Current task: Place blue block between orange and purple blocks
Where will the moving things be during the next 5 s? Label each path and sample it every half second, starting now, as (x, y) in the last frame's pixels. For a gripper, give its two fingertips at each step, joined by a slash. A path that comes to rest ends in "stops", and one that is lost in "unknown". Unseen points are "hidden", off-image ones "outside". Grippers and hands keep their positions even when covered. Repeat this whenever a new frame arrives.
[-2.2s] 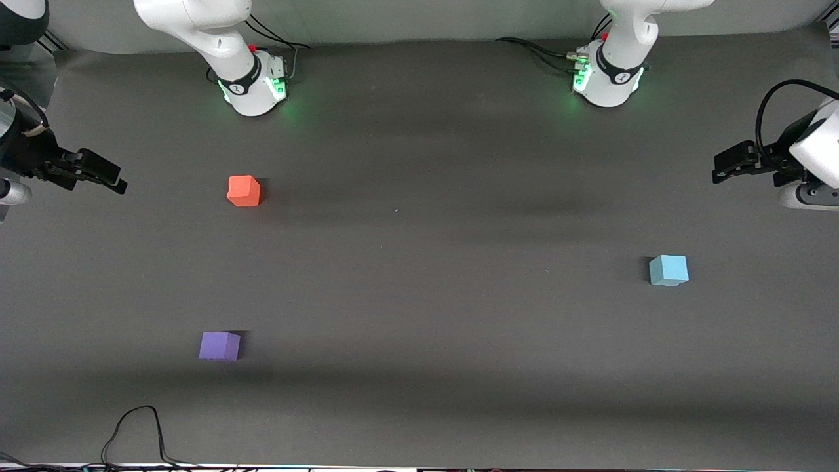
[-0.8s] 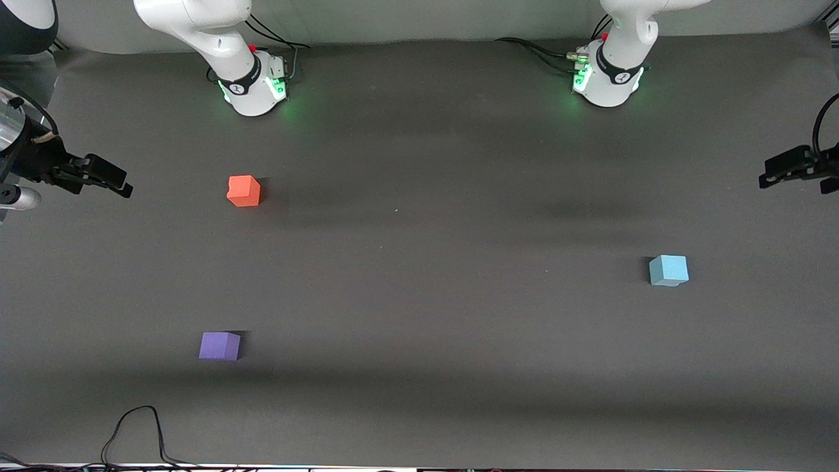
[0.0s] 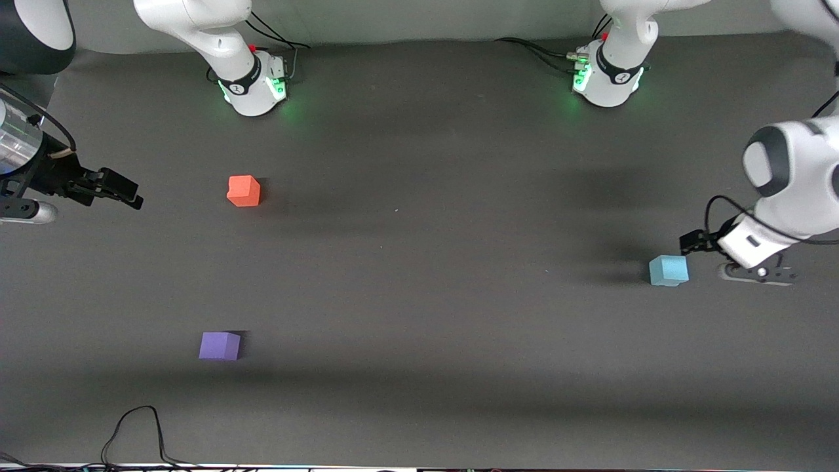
light blue block: (669, 270) (669, 270) (670, 271) (685, 274) (653, 261) (514, 238) (421, 221) (405, 223) (396, 224) stops
robot's left gripper: (684, 252)/(726, 256) (653, 266)/(689, 270) (654, 269)/(677, 272) (670, 273)/(693, 275) (671, 257)/(699, 259) (495, 233)/(521, 230) (389, 223)/(411, 222) (384, 224)/(404, 224) (379, 227)/(414, 225) (486, 261)/(529, 256) (648, 256)/(696, 256)
robot's right gripper: (94, 201)/(139, 205) (95, 202)/(140, 205) (96, 202)/(141, 205) (96, 202)/(141, 205) (95, 202)/(140, 205) (94, 202)/(139, 205) (96, 202)/(141, 205) (98, 202)/(143, 205) (102, 203)/(146, 206) (155, 202)/(201, 204) (300, 209)/(344, 207)

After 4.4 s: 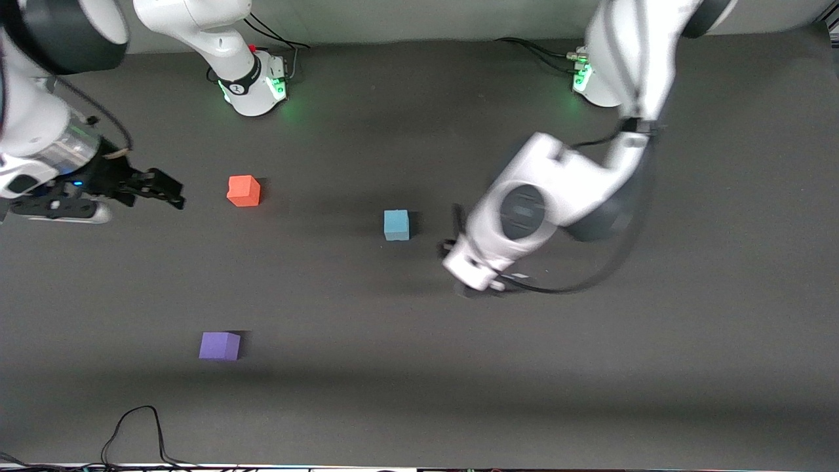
light blue block: (396, 224) (396, 224) (396, 224) (396, 224) (396, 225) (386, 227) (328, 238) (240, 257) (229, 260) (237, 262) (239, 262)
robot's left gripper: (457, 254)/(500, 250) (618, 262)/(665, 261) (724, 222)/(778, 221) (736, 198)/(795, 196) (723, 197)/(783, 197) (723, 194)/(782, 195) (719, 193)/(778, 195) stops
robot's right gripper: (138, 202)/(183, 205) (279, 206)/(324, 204) (357, 225)/(396, 227) (374, 227)/(409, 230) (383, 224)/(414, 227) (378, 227)/(398, 230) (320, 239)/(342, 242) (208, 255)/(230, 257) (221, 260)/(241, 260) (226, 264)/(245, 264) (214, 265)/(247, 265)

